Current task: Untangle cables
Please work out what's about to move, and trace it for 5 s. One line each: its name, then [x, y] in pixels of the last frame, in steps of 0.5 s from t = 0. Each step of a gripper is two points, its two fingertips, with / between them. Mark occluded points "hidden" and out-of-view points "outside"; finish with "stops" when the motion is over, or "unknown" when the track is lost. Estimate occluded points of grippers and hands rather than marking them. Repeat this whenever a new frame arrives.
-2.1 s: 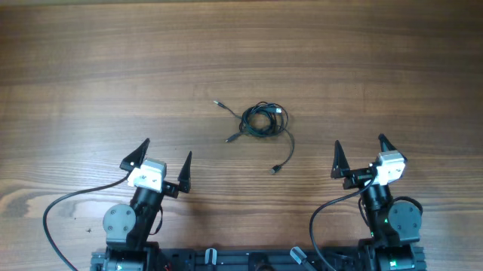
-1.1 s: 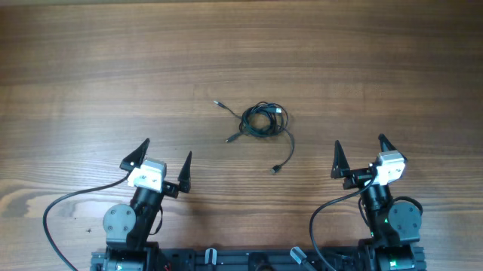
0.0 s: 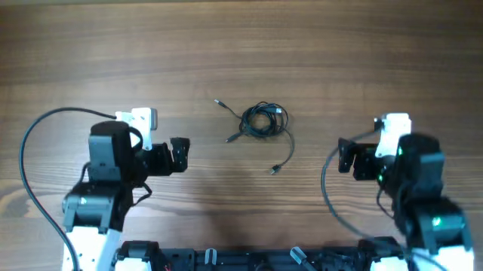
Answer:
thin black USB cable: [261, 118] [261, 118] [261, 118] [265, 118] [268, 117] [272, 120] [282, 134] [279, 132] [266, 131] [286, 128] [278, 132]
thin black cable: [270, 130] [270, 130] [270, 130] [272, 130] [271, 129] [273, 131] [279, 142] [278, 141] [269, 148] [297, 160] [290, 162]
thick black cable: [258, 123] [258, 123] [258, 123] [262, 122] [265, 120] [269, 122] [278, 136] [276, 133] [264, 131] [287, 134] [281, 138]
robot's left gripper: [151, 140]/[188, 140] [175, 89]/[205, 83] [242, 123]/[259, 122] [241, 127]/[259, 127] [243, 129]/[255, 128] [255, 119]/[255, 119] [273, 125]/[274, 125] [266, 129]/[266, 129] [260, 122]/[260, 122] [275, 128]/[275, 128] [271, 131]/[271, 131]
robot's right gripper: [341, 140]/[382, 140] [339, 127]/[381, 126] [340, 126]/[381, 125] [340, 126]/[381, 126] [340, 127]/[381, 127] [316, 122]/[350, 121] [295, 134]/[315, 131] [314, 126]/[314, 126] [309, 122]/[335, 129] [328, 139]/[329, 139] [297, 123]/[317, 128]

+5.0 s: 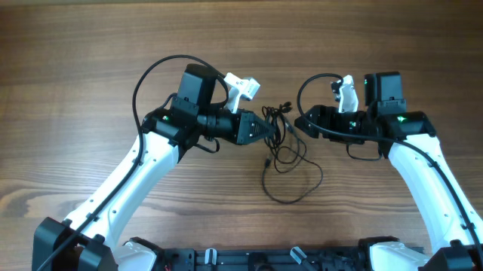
thin black USB cable: [279, 131] [264, 140] [265, 142] [261, 141] [251, 136] [242, 132] [240, 128] [240, 128] [241, 128] [248, 118] [255, 125]
thin black cable: [291, 161] [285, 166] [286, 166] [285, 166] [281, 164] [276, 161] [276, 160] [276, 160] [278, 160] [280, 160] [281, 163]
thick black cable: [281, 137] [272, 146] [269, 145] [266, 139] [263, 130] [261, 120] [260, 118] [260, 117] [262, 117] [266, 109] [270, 117]
robot's left gripper: [272, 131]/[272, 131] [222, 131]/[247, 135] [254, 161]/[264, 162] [252, 91]/[252, 91] [257, 95]/[257, 95] [236, 116]/[261, 114] [199, 129]/[218, 121] [206, 130]/[216, 126] [216, 132]/[217, 132] [222, 116]/[222, 116] [235, 126]/[235, 126]
robot's right gripper: [297, 123]/[318, 127] [311, 130]/[336, 138] [312, 134]/[337, 142] [298, 127]/[319, 131] [279, 123]/[295, 123] [319, 135]/[343, 141] [319, 135]/[344, 142] [319, 135]/[344, 142] [301, 133]/[328, 139] [256, 133]/[270, 135] [258, 129]/[268, 131]

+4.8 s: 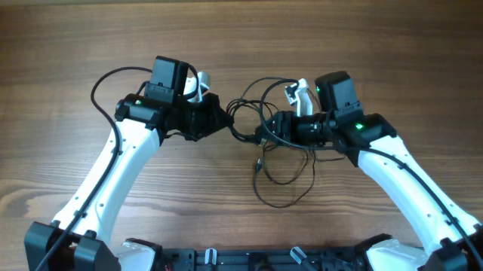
thin black USB cable: [253, 122] [258, 132] [269, 143] [254, 146] [251, 145] [248, 136] [251, 123] [276, 116] [305, 134] [313, 141] [306, 136]
thin black cable: [281, 162] [282, 164] [283, 167] [280, 167] [279, 167] [278, 165] [277, 162] [282, 161] [290, 161] stops
thick black cable: [269, 113] [270, 126] [267, 142] [262, 142] [261, 140] [257, 139] [258, 140] [261, 139] stops
robot's left gripper: [232, 121]/[232, 121] [237, 123]/[237, 123] [215, 106]/[218, 103] [216, 130]/[240, 121] [221, 131]/[234, 129] [217, 145]/[234, 142] [224, 142]/[234, 139] [227, 143]/[232, 142] [225, 144]/[234, 141] [222, 142]/[240, 137] [221, 142]/[240, 136]
robot's right gripper: [257, 131]/[270, 134] [269, 138]/[269, 138] [286, 149]/[287, 149] [253, 141]/[254, 141] [252, 140]/[252, 140] [243, 132]/[243, 132] [237, 109]/[237, 109] [299, 83]/[299, 83] [337, 140]/[350, 149] [315, 142]/[337, 147] [302, 163]/[303, 163]

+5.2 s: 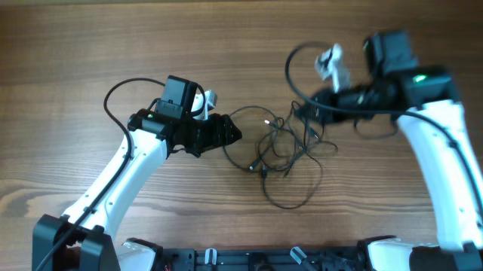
thin black USB cable: [303, 134] [300, 79] [350, 74] [369, 68] [375, 82] [377, 85] [377, 86] [379, 83] [399, 97] [416, 114] [410, 116]
thin black cable: [291, 161] [288, 144] [290, 136] [296, 137] [297, 137] [296, 137] [295, 137] [279, 140] [250, 145] [234, 146] [235, 145]
thick black cable: [263, 139] [261, 138] [267, 136] [286, 136] [287, 135] [284, 135] [283, 135] [277, 134] [255, 137] [237, 140] [237, 140]
robot's left gripper: [221, 142]/[240, 136] [232, 131]/[255, 124] [237, 143]/[261, 138] [249, 150]/[273, 145] [273, 149]/[292, 147] [291, 151]/[312, 152] [288, 156]/[311, 160] [283, 167]/[296, 169] [198, 144]/[202, 141] [190, 143]/[194, 140] [213, 125]/[223, 120]
robot's right gripper: [296, 112]/[296, 112] [307, 1]/[307, 0] outside [433, 14]/[433, 14] [427, 21]/[427, 21] [425, 25]/[425, 25] [423, 28]/[424, 28] [423, 28]/[423, 29] [463, 42]/[463, 43] outside [417, 71]/[442, 90]

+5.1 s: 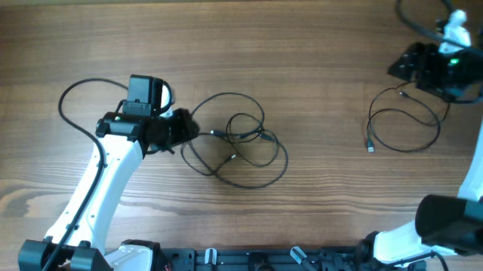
thin black cable: [235, 145] [235, 145] [235, 145] [235, 145] [235, 146] [234, 147] [233, 147] [232, 147] [248, 130] [304, 71] [347, 86]
robot's left gripper: [183, 135]/[199, 128] [132, 163]/[161, 139] [119, 170]/[144, 142] [119, 171]/[144, 142] [129, 167]/[154, 140] [154, 151]/[182, 128] [129, 159]/[154, 132] [128, 161]/[153, 134] [128, 162]/[154, 135] [170, 139]/[194, 116] [200, 149]/[230, 134]
robot's right gripper: [386, 72]/[414, 84] [245, 133]/[268, 122] [232, 140]/[250, 148] [226, 140]/[227, 140] [241, 97]/[241, 97] [247, 114]/[257, 115] [222, 147]/[240, 149] [219, 136]/[225, 138] [228, 108]/[228, 108] [304, 39]/[304, 39] [384, 35]/[384, 35]

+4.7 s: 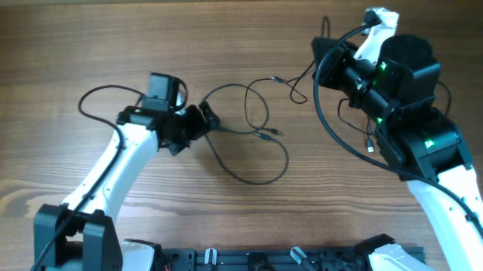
thin black cable: [291, 84] [385, 87] [409, 122] stops
thick black cable: [243, 135] [243, 135] [243, 135] [243, 135] [243, 135] [243, 135] [243, 135] [254, 119] [269, 99] [283, 79] [352, 91]
robot's left gripper: [191, 140]/[219, 122] [198, 153]/[229, 138] [198, 154]/[229, 139] [160, 163]/[188, 141] [119, 181]/[145, 154] [113, 182]/[140, 156] [113, 182]/[140, 156] [113, 182]/[140, 156] [113, 182]/[140, 156] [113, 183]/[140, 157] [118, 179]/[144, 152]
robot's right gripper: [318, 41]/[319, 41] [458, 27]/[458, 27] [411, 69]/[439, 93] [300, 101]/[331, 102] [215, 160]/[235, 145] [216, 172]/[229, 162] [214, 173]/[227, 163] [214, 174]/[227, 164] [223, 169]/[223, 169] [318, 23]/[319, 23] [449, 50]/[451, 50]

